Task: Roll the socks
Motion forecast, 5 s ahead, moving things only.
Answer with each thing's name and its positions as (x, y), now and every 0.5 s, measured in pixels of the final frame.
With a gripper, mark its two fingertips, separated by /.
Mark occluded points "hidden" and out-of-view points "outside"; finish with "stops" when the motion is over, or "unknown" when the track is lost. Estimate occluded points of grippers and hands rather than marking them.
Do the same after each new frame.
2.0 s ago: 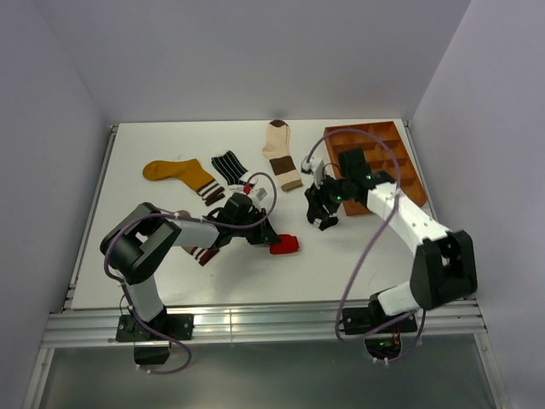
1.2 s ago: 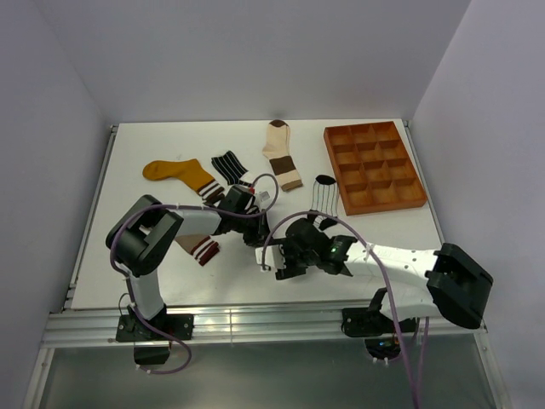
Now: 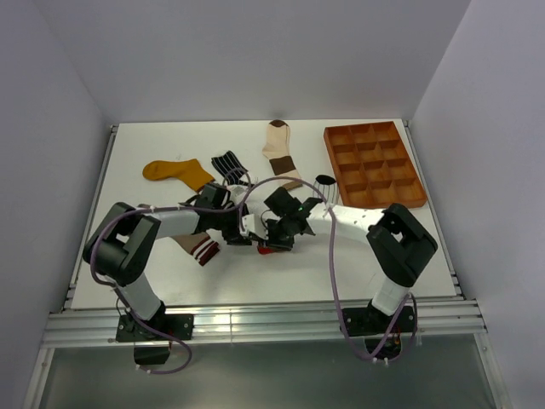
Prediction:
red sock: (272, 246) (280, 214) (322, 135) hidden hidden hidden hidden hidden hidden hidden (352, 164)
orange compartment tray: (375, 166) (375, 166) (375, 166) (375, 166) (375, 166) (375, 168) (377, 178) (378, 181) (380, 184) (381, 181) (381, 177)
robot's left gripper: (251, 242)/(260, 239) (241, 230)/(250, 226) (243, 226)/(251, 221) (245, 216)/(253, 212) (246, 220)/(254, 216) stops
robot's right gripper: (275, 250)/(275, 242) (281, 218)/(282, 213) (315, 136)/(319, 132) (351, 132)/(356, 129) (349, 138)/(354, 135) (348, 142)/(354, 139) (350, 153)/(355, 150) (357, 158)/(362, 154) (358, 161)/(363, 158) (348, 178)/(353, 175) (349, 168)/(354, 166)

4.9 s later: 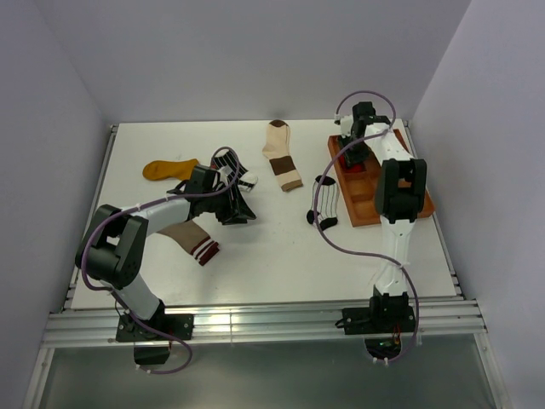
brown sock with maroon striped cuff: (181, 232) (181, 232) (181, 232) (181, 232) (181, 232) (193, 228) (272, 236) (266, 234) (254, 225) (247, 221) (247, 221)
robot's left gripper: (247, 221)/(255, 217) (247, 221)/(255, 217) (246, 221)/(256, 217) (231, 207)/(241, 203) (187, 223)/(192, 220) (200, 224)/(202, 222) (281, 238)/(286, 238) (264, 231)/(271, 231) (251, 222)/(261, 223) (208, 165)/(221, 159) (188, 170)/(201, 163)
robot's right gripper: (348, 168)/(353, 166) (348, 172)/(357, 169) (349, 165)/(363, 161) (351, 153)/(367, 148) (349, 146)/(364, 141) (348, 153)/(363, 148) (349, 161)/(365, 155) (347, 163)/(361, 157) (337, 180)/(349, 170) (292, 225)/(297, 208) (255, 256)/(258, 238)

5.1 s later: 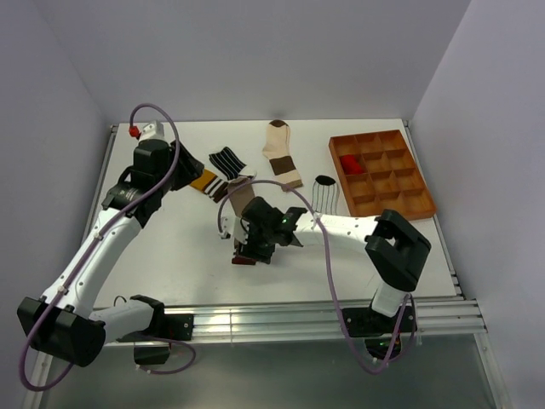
brown sock with maroon striped cuff: (247, 221) (247, 221) (247, 220) (256, 225) (266, 231) (267, 229) (267, 228) stops
robot's left gripper: (189, 172)/(201, 165) (196, 178)/(208, 172) (202, 188)/(212, 183) (219, 205)/(226, 202) (240, 224)/(245, 223) (250, 232)/(256, 232) (263, 251)/(270, 252) (263, 251)/(272, 254) (259, 254)/(266, 257) (263, 252)/(268, 254) (263, 253)/(269, 255)
robot's right gripper: (254, 259)/(257, 242) (247, 268)/(250, 251) (244, 258)/(245, 255) (266, 258)/(266, 257) (278, 273)/(278, 273) (271, 265)/(271, 265) (272, 264)/(272, 264) (273, 263)/(274, 263) stops

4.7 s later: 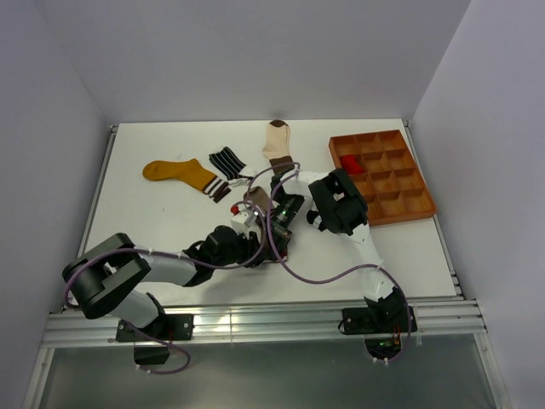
brown sock with maroon striped cuff: (267, 224) (267, 224) (268, 223) (267, 222) (266, 222) (264, 224) (262, 228) (261, 229) stops
robot's left gripper: (265, 252)/(269, 254) (264, 254)/(267, 256) (269, 251)/(269, 251) (270, 251)/(270, 251) (271, 251)/(271, 251) (264, 256)/(264, 256) (261, 265)/(261, 265) (260, 265)/(260, 265) (259, 266)/(259, 266) (259, 267)/(259, 267) (255, 265)/(258, 263)
robot's right gripper: (273, 260)/(273, 260) (272, 259)/(273, 259) (274, 259)/(275, 259) (273, 253)/(277, 251) (278, 233)/(284, 229) (299, 218)/(305, 211) (291, 268)/(290, 257) (278, 281)/(276, 270) (275, 278)/(273, 269) (270, 272)/(267, 263) (266, 260)/(265, 258)

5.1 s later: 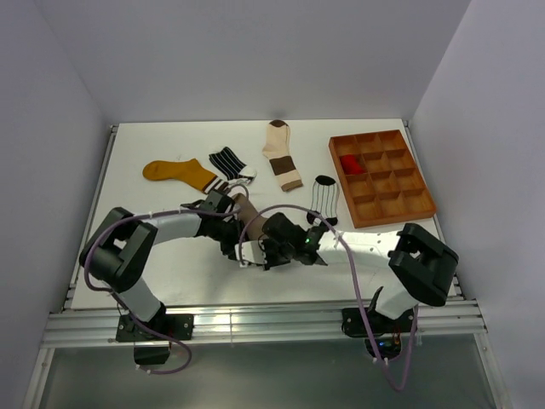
brown sock with maroon striped cuff: (256, 229) (260, 238) stops
robot's left gripper: (253, 261)/(258, 258) (243, 252)/(248, 248) (252, 247)/(258, 245) (263, 250)/(269, 250) (268, 258)/(273, 259) (269, 260)/(269, 260) (268, 259)/(268, 259) (265, 259)/(265, 259) (262, 265)/(262, 265) stops
robot's right gripper: (267, 256)/(267, 254) (270, 267)/(270, 266) (275, 263)/(275, 263) (274, 263)/(274, 262) (273, 262)/(273, 262) (272, 262)/(273, 261) (277, 236)/(278, 233) (294, 212)/(297, 205) (273, 257)/(273, 248) (275, 279)/(273, 269) (272, 274)/(270, 264)

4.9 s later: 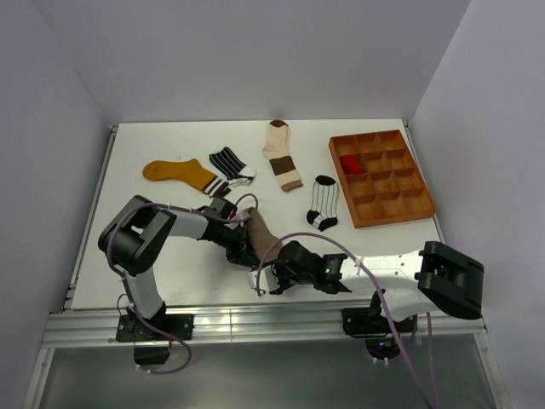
robot's left gripper: (260, 266)/(260, 266) (260, 266)/(260, 266) (260, 266)/(260, 266) (259, 264)/(263, 261) (248, 260)/(253, 257) (249, 250)/(254, 250) (259, 251)/(266, 252) (261, 249)/(268, 251) (265, 249)/(270, 250) (271, 256)/(271, 256) (270, 265)/(270, 265)
robot's right gripper: (274, 275)/(271, 264) (268, 278)/(265, 269) (267, 271)/(267, 269) (274, 266)/(274, 266) (278, 265)/(277, 264) (271, 262)/(271, 262) (267, 257)/(267, 257) (269, 252)/(269, 252) (271, 251)/(271, 251) (276, 255)/(276, 255) (281, 232)/(282, 231)

